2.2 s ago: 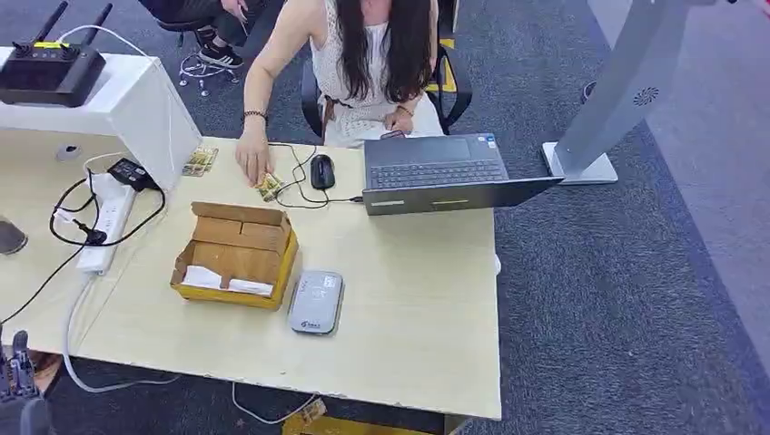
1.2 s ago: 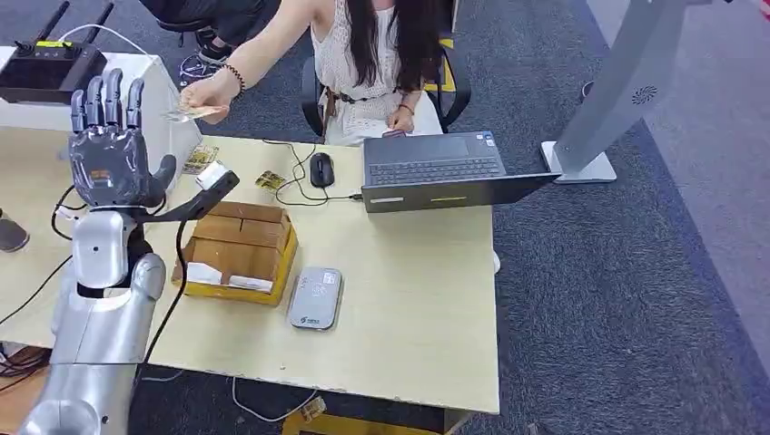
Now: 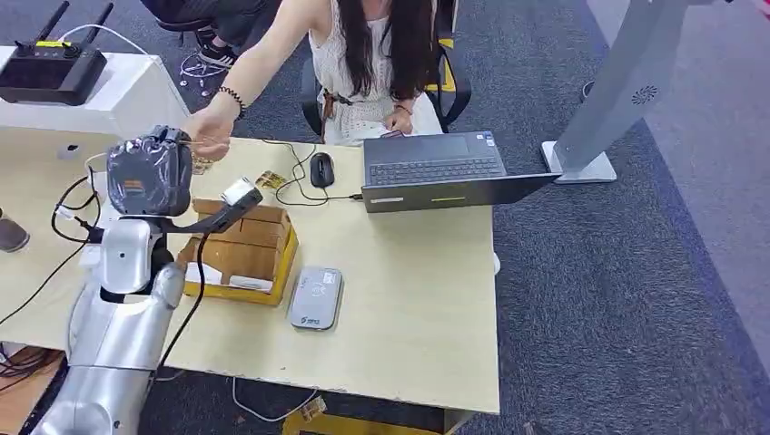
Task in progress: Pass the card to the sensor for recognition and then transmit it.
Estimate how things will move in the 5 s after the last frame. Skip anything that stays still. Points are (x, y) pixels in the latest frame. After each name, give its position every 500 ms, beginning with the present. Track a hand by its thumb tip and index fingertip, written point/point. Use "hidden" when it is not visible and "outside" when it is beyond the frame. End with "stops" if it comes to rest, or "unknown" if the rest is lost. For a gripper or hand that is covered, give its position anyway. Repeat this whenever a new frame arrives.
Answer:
yellow picture card: (190, 143) (205, 162) (312, 221) (310, 248) (308, 255) (314, 281) (279, 218) (244, 155) (209, 91) (215, 100) (249, 160)
robot hand: (183, 150)/(183, 133) (199, 167)/(202, 153) (306, 225)/(314, 209) (304, 250)/(315, 233) (302, 257)/(313, 240) (306, 284)/(315, 264) (272, 222)/(279, 200) (239, 161)/(242, 136) (206, 100)/(206, 72) (217, 130)/(208, 64) (239, 197)/(225, 124)
human hand on the left: (189, 136)/(194, 150) (316, 142)/(300, 161) (327, 161)/(320, 165) (327, 161)/(318, 166) (327, 161)/(318, 167) (327, 161)/(318, 167) (288, 135)/(283, 145) (249, 108)/(249, 124) (211, 82)/(214, 102) (214, 90)/(217, 109) (250, 142)/(244, 152)

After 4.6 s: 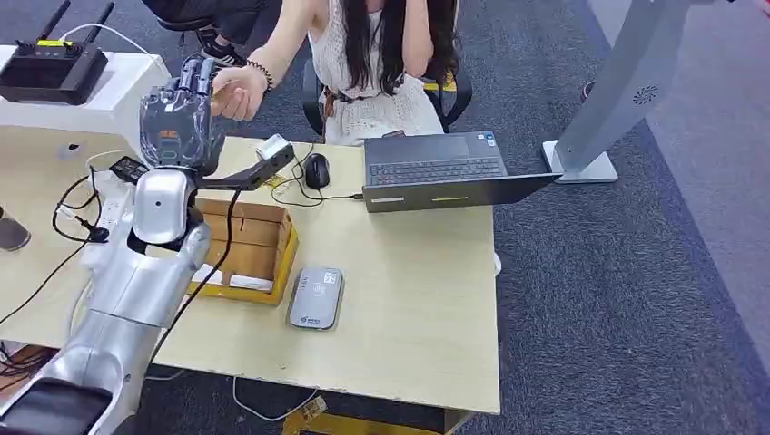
yellow picture card: (217, 102) (257, 174) (261, 180) stops
robot hand: (219, 136)/(208, 62) (244, 213)/(229, 139) (238, 281)/(226, 209) (230, 295)/(219, 226) (226, 305)/(216, 237) (227, 307)/(219, 239) (228, 308)/(221, 242) (235, 302)/(225, 235) (239, 303)/(232, 237) (238, 304)/(233, 247) (234, 290)/(234, 270)
human hand on the left: (214, 91)/(218, 111) (259, 155)/(250, 162) (280, 148)/(269, 154) (283, 155)/(275, 163) stops

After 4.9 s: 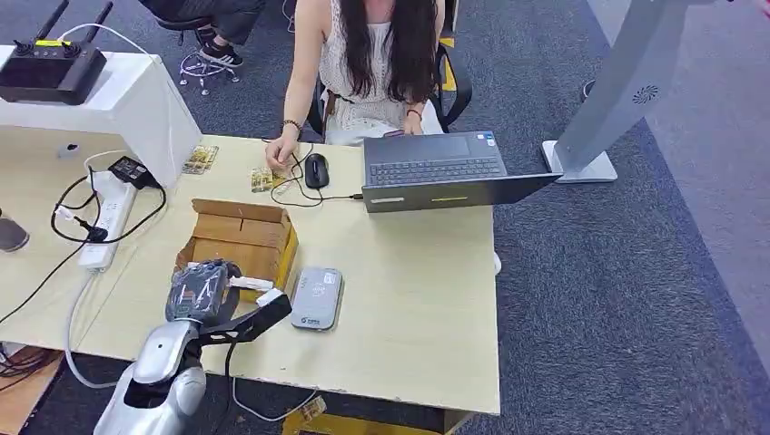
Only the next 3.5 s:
pale picture card: (242, 282) (241, 283) (239, 283) (238, 284) (216, 202) (192, 148) (220, 153) (236, 181)
robot hand: (235, 290)/(235, 270) (233, 290)/(233, 269) (231, 290)/(231, 268) (230, 290)/(230, 267) (209, 209)/(207, 186) (188, 154)/(184, 130) (192, 161)/(170, 91) (212, 234)/(159, 155)
human hand on the left: (285, 160)/(279, 169) (258, 147)/(253, 157) (231, 134)/(226, 145) (205, 121)/(200, 133) (201, 124)/(203, 156) (206, 147)/(200, 168) (218, 143)/(225, 153) (224, 143)/(229, 154)
human hand on the right: (405, 130)/(410, 138) (405, 130)/(410, 138) (405, 130)/(410, 138) (405, 130)/(410, 138) (405, 130)/(410, 138) (404, 130)/(409, 138) (405, 130)/(410, 138) (421, 4)/(431, 1)

